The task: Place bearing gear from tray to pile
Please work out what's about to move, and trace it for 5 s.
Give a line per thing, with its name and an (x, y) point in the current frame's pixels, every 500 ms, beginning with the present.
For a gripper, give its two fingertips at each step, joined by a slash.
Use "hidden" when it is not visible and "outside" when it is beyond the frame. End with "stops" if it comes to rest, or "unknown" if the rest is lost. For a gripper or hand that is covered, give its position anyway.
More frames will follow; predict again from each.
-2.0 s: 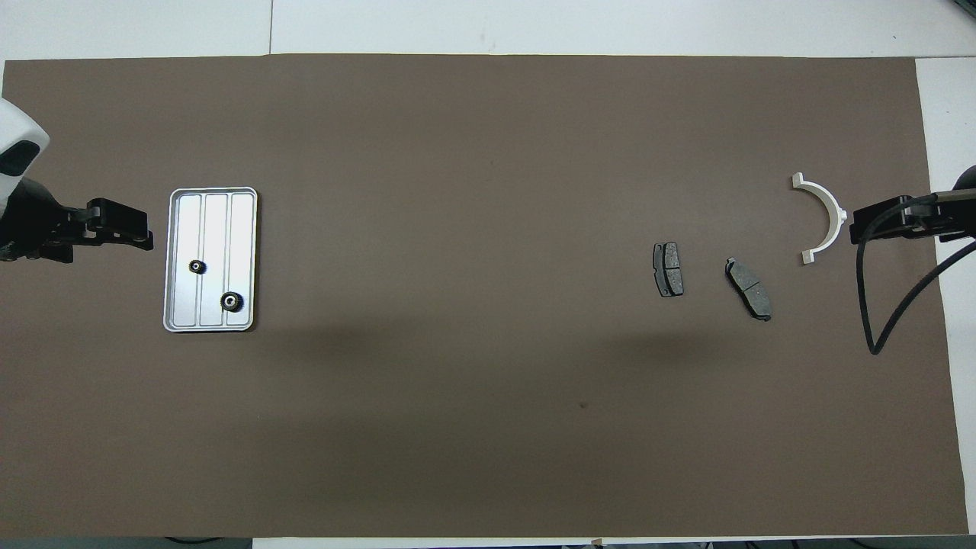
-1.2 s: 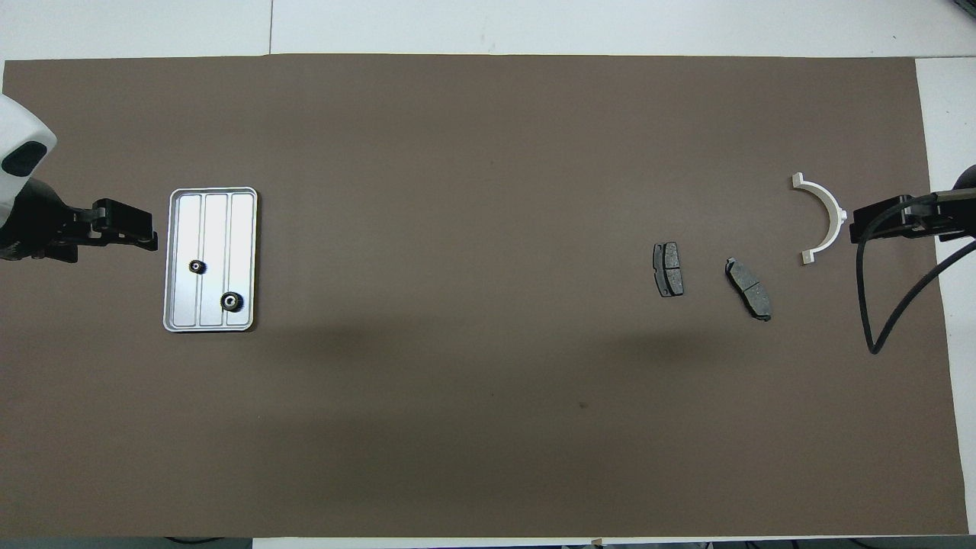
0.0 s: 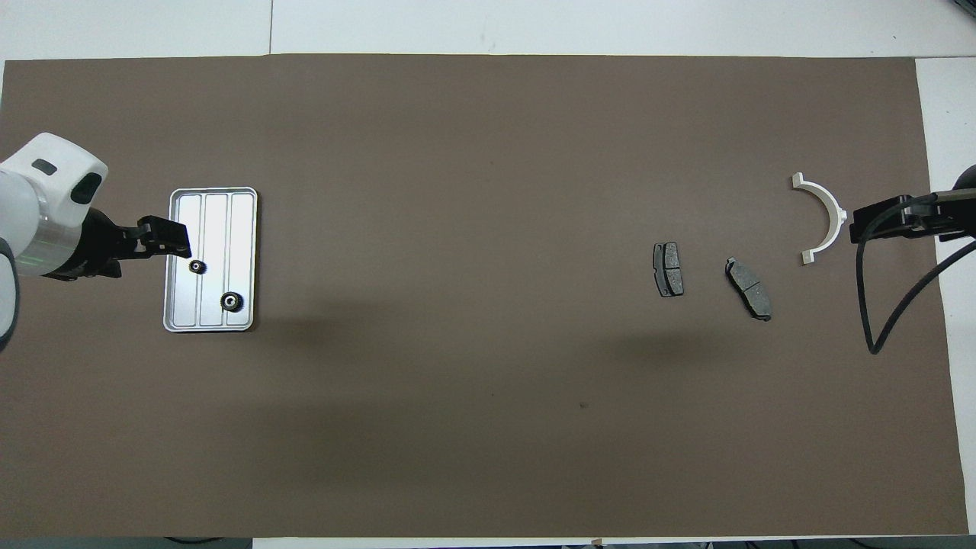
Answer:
large black bearing gear: (232, 302) (232, 302) (232, 302) (232, 302) (232, 302) (232, 302) (232, 302) (228, 282) (265, 262) hidden hidden
robot's left gripper: (183, 249)/(117, 268) (212, 270)/(153, 288) (227, 273)/(177, 289) (237, 280)/(199, 292) (241, 291)/(203, 303) (241, 298)/(208, 308) (236, 301)/(217, 306) (228, 282)/(209, 287) (298, 252)/(278, 261) (411, 240)/(392, 250) (450, 240)/(434, 250)

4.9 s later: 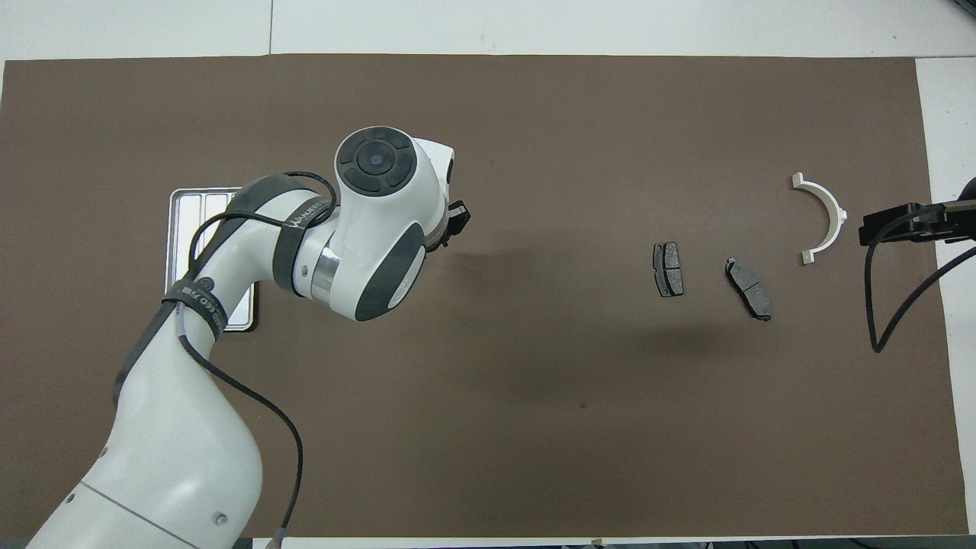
robot's left gripper: (446, 238)/(429, 249) (491, 263)/(475, 274) (513, 265)/(498, 276) (515, 264)/(498, 276) (513, 256)/(473, 285) (384, 227)/(332, 252) (277, 239)/(221, 253) (230, 236)/(172, 243) (212, 251)/(157, 259) (203, 260)/(152, 270) (203, 262)/(163, 269)
robot's right gripper: (954, 233)/(873, 236) (955, 235)/(873, 237) (952, 235)/(871, 237) (929, 223)/(851, 227) (892, 207)/(821, 210) (808, 169)/(741, 171) (665, 180)/(601, 181) (570, 223)/(509, 221) (546, 236)/(489, 236) (539, 243)/(485, 244) (539, 251)/(486, 252)

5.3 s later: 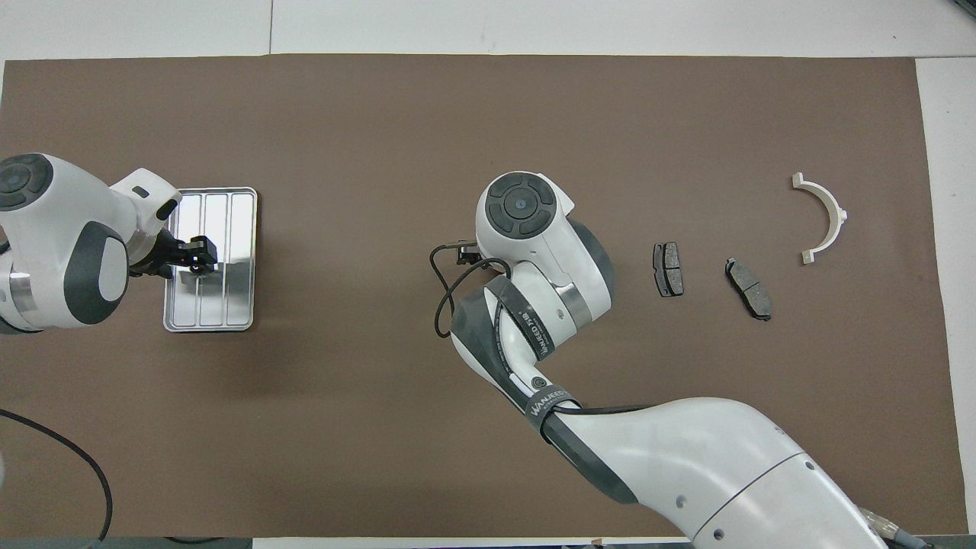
small black bearing gear: (197, 267) (197, 267) (197, 267) (197, 268) (199, 271) (230, 263) (302, 242) hidden hidden hidden hidden
robot's left gripper: (206, 264)/(166, 270) (207, 264)/(172, 270) (207, 265)/(173, 271) (207, 263)/(173, 269) (203, 266)/(181, 269) (206, 264)/(193, 267) (304, 230)/(291, 237) (433, 255)/(421, 264) (473, 262)/(461, 270) (477, 256)/(466, 264) (497, 254)/(486, 262)
robot's right gripper: (533, 258)/(481, 260) (530, 264)/(479, 265) (529, 266)/(485, 267) (517, 266)/(498, 267) (574, 210)/(554, 210) (762, 156)/(741, 160) (782, 177)/(762, 182) (772, 196)/(754, 201) (771, 202)/(752, 208) stops

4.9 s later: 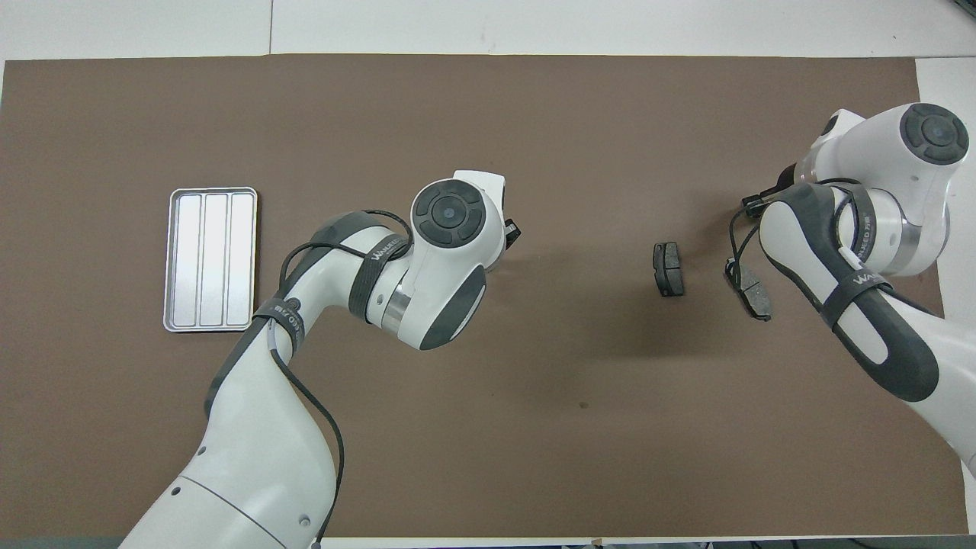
robot's left gripper: (490, 254)/(480, 262) (500, 259)/(490, 267) (499, 261)/(489, 269) (499, 261)/(489, 270) (502, 251)/(479, 273) (445, 204)/(406, 245) (330, 184)/(278, 224) (228, 199)/(164, 234) (170, 216)/(100, 248) (146, 255)/(73, 284) (150, 253)/(78, 282)
robot's right gripper: (767, 204)/(748, 209) (766, 205)/(747, 210) (771, 202)/(741, 211) (773, 193)/(736, 204) (771, 175)/(733, 186) (704, 179)/(664, 184) (608, 204)/(566, 202) (530, 246)/(487, 245) (506, 265)/(466, 267) (508, 269)/(469, 270) (516, 269)/(478, 271)

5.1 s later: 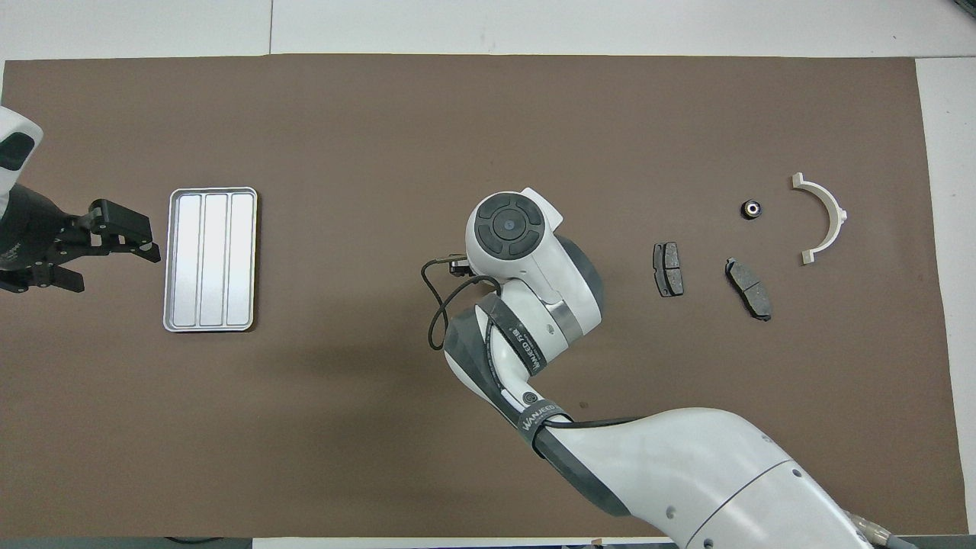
robot's right gripper: (516, 269)/(478, 271) (515, 269)/(483, 271) (512, 270)/(487, 272) (508, 269)/(495, 270) (607, 205)/(594, 207) (741, 187)/(728, 191) (740, 207)/(727, 211) (732, 216)/(720, 220) (728, 221)/(716, 225) (730, 221)/(713, 227) (767, 193)/(713, 206)

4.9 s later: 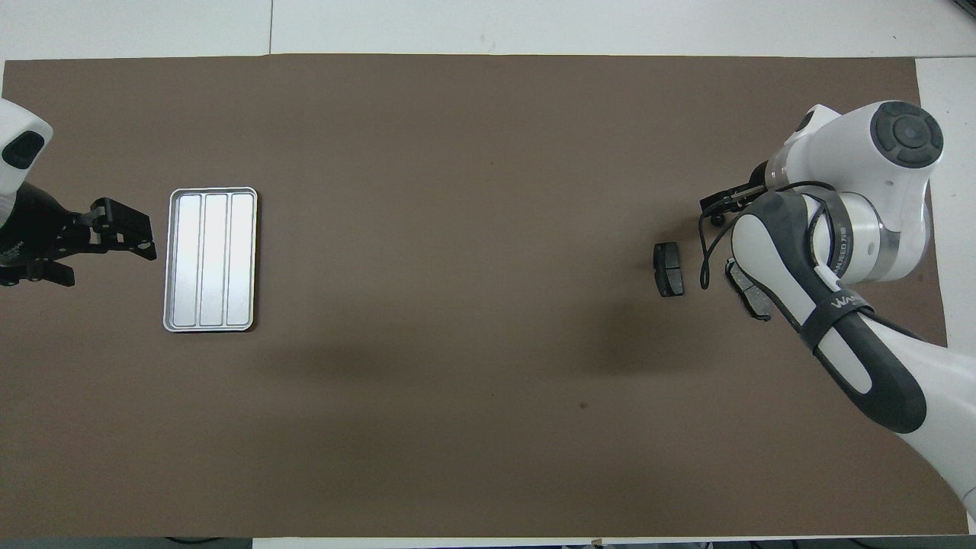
robot's left gripper: (146, 250)/(68, 275) (149, 251)/(71, 274) (148, 251)/(68, 274) (142, 241)/(64, 264) (143, 235)/(64, 256) stops
robot's right gripper: (759, 197)/(710, 210) (806, 187)/(743, 200) (863, 215)/(786, 225) (886, 220)/(806, 227) (900, 227)/(816, 233) (915, 232)/(828, 238) (924, 238)/(836, 242) (939, 243)/(851, 245) (951, 244)/(862, 244) (961, 245)/(872, 243) (962, 246)/(874, 243)

